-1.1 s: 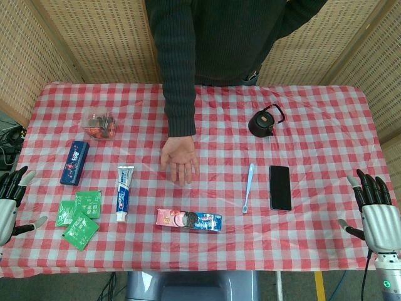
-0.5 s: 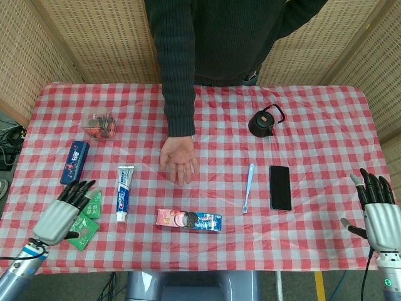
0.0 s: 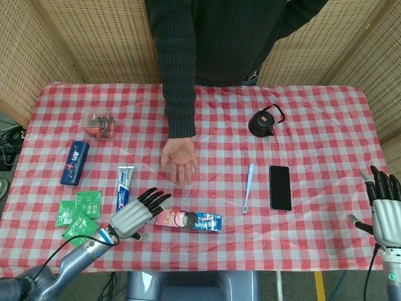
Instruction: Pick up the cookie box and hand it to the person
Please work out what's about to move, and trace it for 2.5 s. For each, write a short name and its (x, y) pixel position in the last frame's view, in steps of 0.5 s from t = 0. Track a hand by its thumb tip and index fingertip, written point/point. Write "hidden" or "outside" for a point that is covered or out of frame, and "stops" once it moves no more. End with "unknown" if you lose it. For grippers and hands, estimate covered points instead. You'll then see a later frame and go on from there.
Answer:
pink and blue cookie box: (189, 221) (190, 221) (180, 220) (163, 193) (171, 174) (178, 169)
left robot hand: (148, 236)/(172, 201) (175, 231)/(191, 208) (172, 228)/(187, 209) (155, 205)/(164, 181) (165, 186)/(172, 161) (169, 178)/(181, 136)
right robot hand: (349, 216)/(362, 171) (355, 214)/(370, 168) (354, 214)/(368, 169) (348, 214)/(361, 169) (349, 213)/(362, 169) (352, 213)/(366, 168)

